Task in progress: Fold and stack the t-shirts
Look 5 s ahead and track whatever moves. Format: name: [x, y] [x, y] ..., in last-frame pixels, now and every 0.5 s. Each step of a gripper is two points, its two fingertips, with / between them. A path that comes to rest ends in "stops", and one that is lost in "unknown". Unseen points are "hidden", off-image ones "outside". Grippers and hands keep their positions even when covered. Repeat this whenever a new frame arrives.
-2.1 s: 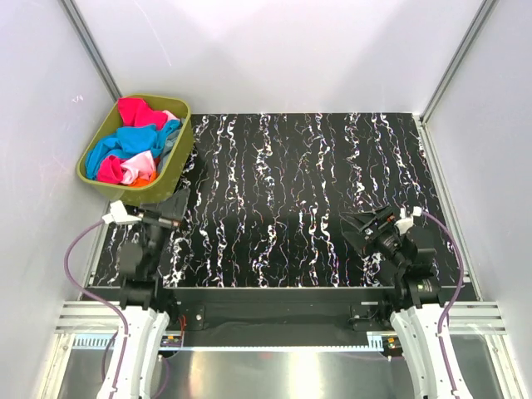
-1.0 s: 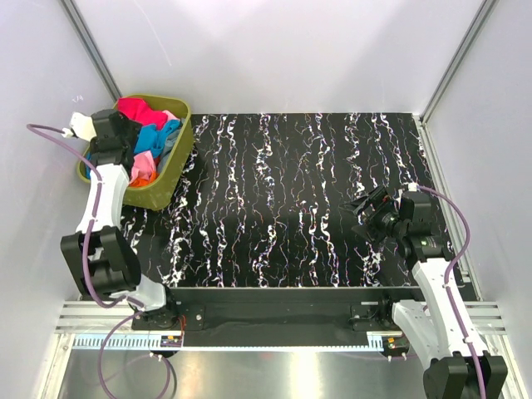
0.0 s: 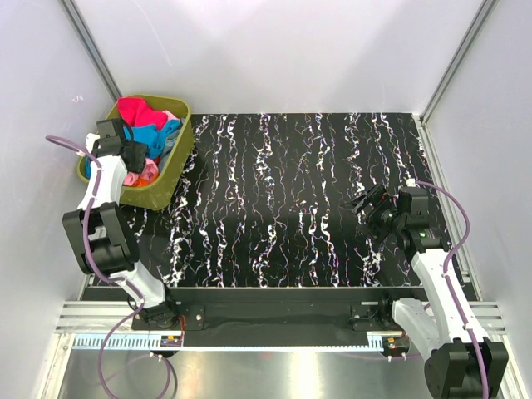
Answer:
pink t-shirt: [140, 168] [140, 168] [140, 167] [141, 166] [142, 164] [143, 127] [175, 137] [213, 187] [248, 251] [246, 248] [219, 257]
robot's left gripper: [143, 163]/[145, 152] [142, 165]/[146, 153] [141, 162]/[146, 148] [142, 166]/[147, 149] [153, 160]/[153, 159] [147, 82]/[147, 82] outside [251, 78]/[251, 78] [237, 183]/[237, 183] [229, 182]/[229, 182] [131, 151]/[131, 151]
robot's right gripper: [343, 206]/[357, 226] [342, 208]/[357, 227] [342, 207]/[357, 226] [342, 207]/[357, 226] [341, 208]/[356, 227] [334, 209]/[350, 226] [328, 215]/[343, 229] [326, 217]/[341, 231] [291, 249]/[311, 253] [271, 269]/[277, 269] [266, 276]/[266, 276]

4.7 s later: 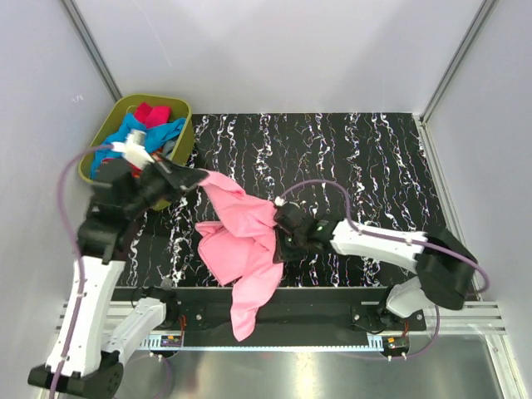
pink t-shirt: [244, 245] [203, 265] [243, 227] [275, 239] [276, 239] [276, 239] [276, 224] [282, 197] [294, 198] stops
robot's left gripper: [207, 172]/[207, 172] [80, 176]/[80, 176] [174, 103]/[178, 101] [210, 165]/[234, 161] [215, 277]/[236, 275] [224, 287]/[240, 287] [226, 246]/[226, 246] [224, 169]/[224, 169] [217, 170]/[234, 173] [211, 251]/[225, 249] [208, 260]/[220, 255]
robot's right gripper: [275, 260]/[275, 260] [265, 296]/[265, 296] [314, 224]/[314, 224] [350, 214]/[364, 224] [310, 243]/[329, 242] [308, 245]/[320, 243] [323, 235]/[323, 235] [353, 225]/[353, 225] [372, 216]/[382, 221] [298, 215]/[317, 211] [261, 224]/[271, 219]

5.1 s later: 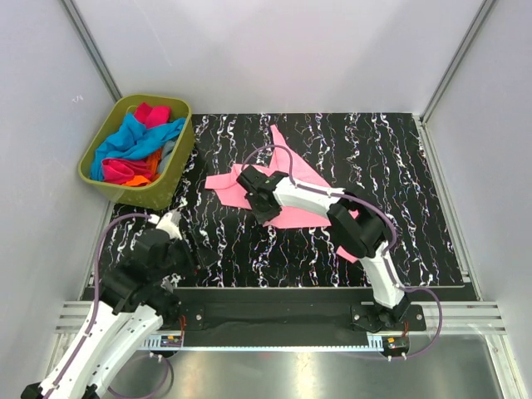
pink t-shirt: [294, 198] [293, 211] [297, 209] [299, 208] [298, 208] [298, 208] [298, 208] [289, 205] [289, 209] stops
robot's left gripper: [206, 260]/[219, 256] [181, 236]/[196, 230] [211, 234]/[226, 232] [260, 208]/[267, 205] [289, 198]/[295, 189] [285, 199]/[289, 189] [287, 192]/[290, 186] [278, 169]/[278, 169] [235, 184]/[235, 184] [228, 212]/[228, 212] [227, 201]/[227, 201]
robot's right gripper: [263, 222]/[269, 220] [253, 214]/[253, 214] [303, 189]/[313, 195] [338, 194]/[353, 200] [352, 231]/[370, 240] [355, 232]/[372, 242] [355, 233]/[372, 242] [347, 244]/[369, 255] [339, 243]/[358, 253] [334, 263]/[349, 269] [337, 276]/[347, 282]

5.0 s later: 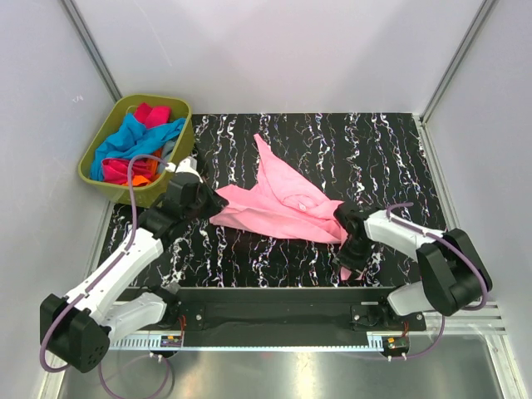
pink t-shirt: [288, 209] [288, 209] [281, 196] [263, 158] [320, 159] [322, 212] [314, 210] [313, 194] [313, 197] [313, 203] [313, 207]
robot's left gripper: [227, 201]/[227, 201] [226, 201]/[226, 201] [214, 185]/[214, 185] [172, 107]/[172, 107] [104, 128]/[104, 128] [164, 134]/[164, 134] [216, 137]/[216, 137] [218, 135]/[218, 135] [220, 141]/[220, 141] [221, 158]/[221, 158] [222, 168]/[222, 168]
robot's right gripper: [337, 276]/[347, 282] [344, 273]/[344, 273] [347, 203]/[347, 203] [424, 100]/[424, 100] outside [529, 66]/[529, 66] [403, 99]/[403, 99] [386, 102]/[386, 102] [389, 121]/[389, 121] [394, 144]/[394, 144] [398, 161]/[398, 161]

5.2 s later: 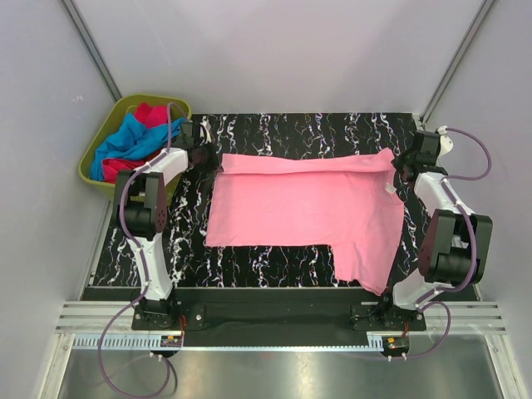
robot's left gripper: [222, 169]/[222, 169] [222, 170]/[222, 170] [220, 178]/[220, 178] [217, 180]/[219, 180] [220, 162]/[228, 160] [233, 176]/[239, 174] [230, 175]/[236, 173] [231, 179]/[237, 177] [227, 182]/[235, 179] [219, 177]/[228, 174] [221, 185]/[226, 183]
robot's right gripper: [398, 163]/[398, 163] [393, 171]/[393, 171] [393, 171]/[393, 171] [393, 176]/[394, 177] [394, 158]/[403, 165] [376, 151]/[385, 160] [371, 155]/[380, 164] [380, 145]/[392, 152] [383, 154]/[395, 161] [378, 155]/[392, 163] [362, 162]/[375, 169]

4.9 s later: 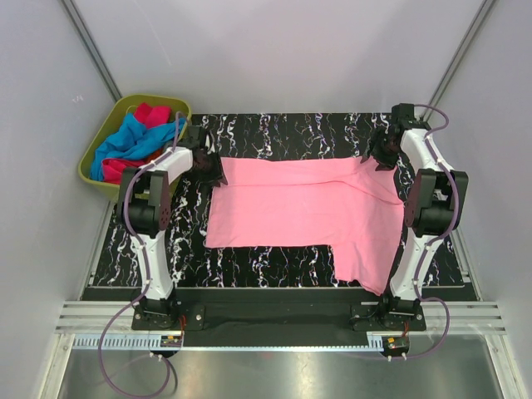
robot's left gripper: [220, 185]/[226, 182] [220, 185]/[228, 182] [218, 186]/[226, 183] [219, 185]/[224, 183] [222, 179]/[222, 179] [223, 174]/[223, 174] [223, 174]/[223, 174] [221, 172]/[221, 172] [221, 140]/[221, 140] [221, 136]/[221, 136] [214, 140]/[214, 140]
robot's right gripper: [362, 162]/[376, 169] [362, 161]/[375, 168] [361, 161]/[374, 168] [361, 161]/[374, 168] [355, 168]/[368, 175] [355, 171]/[368, 178] [357, 168]/[366, 175] [362, 174]/[362, 174] [373, 136]/[373, 136] [373, 123]/[373, 123] [367, 143]/[367, 143]

